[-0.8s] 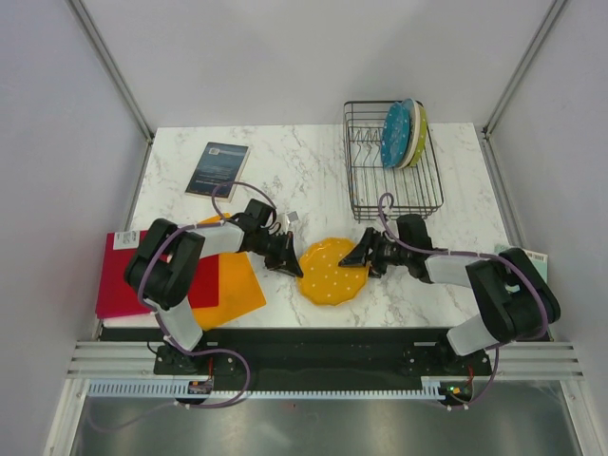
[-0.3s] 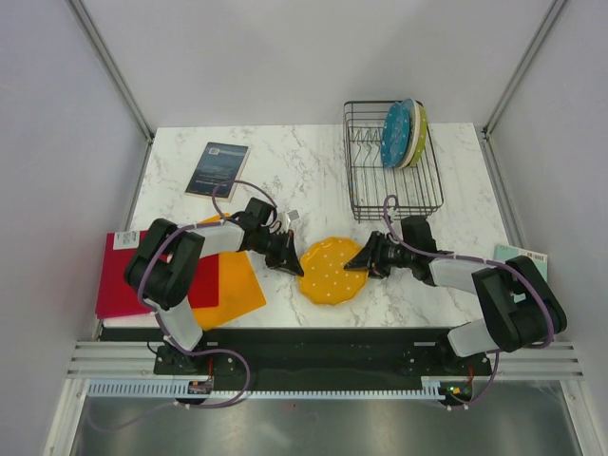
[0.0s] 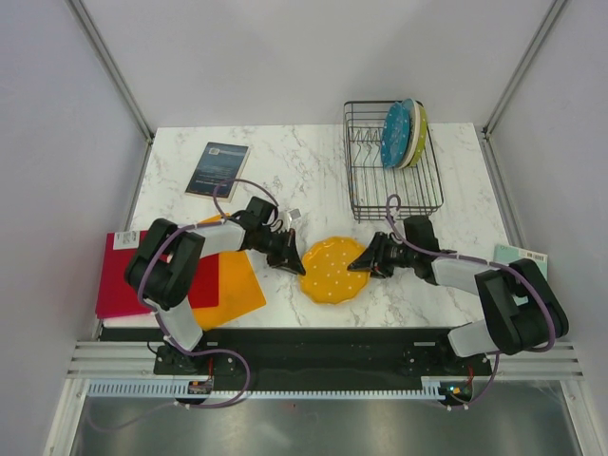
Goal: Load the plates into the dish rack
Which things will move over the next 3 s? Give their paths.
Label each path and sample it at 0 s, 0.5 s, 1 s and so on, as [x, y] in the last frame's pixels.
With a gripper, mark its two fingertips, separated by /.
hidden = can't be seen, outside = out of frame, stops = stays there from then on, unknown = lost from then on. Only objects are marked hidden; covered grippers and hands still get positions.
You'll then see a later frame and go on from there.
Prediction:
orange dotted plate: [334, 270] [341, 230] [367, 136] [391, 115] [384, 128] [382, 137] [384, 139]
robot's left gripper: [304, 272]/[304, 272] [280, 224]/[296, 225] [264, 200]/[281, 201] [262, 210]/[279, 211] stops
robot's right gripper: [349, 268]/[353, 271] [356, 227]/[361, 229] [371, 110]/[378, 110] [399, 103]/[407, 102] [392, 113]/[399, 112] [381, 127]/[391, 125] [384, 93]/[412, 88]

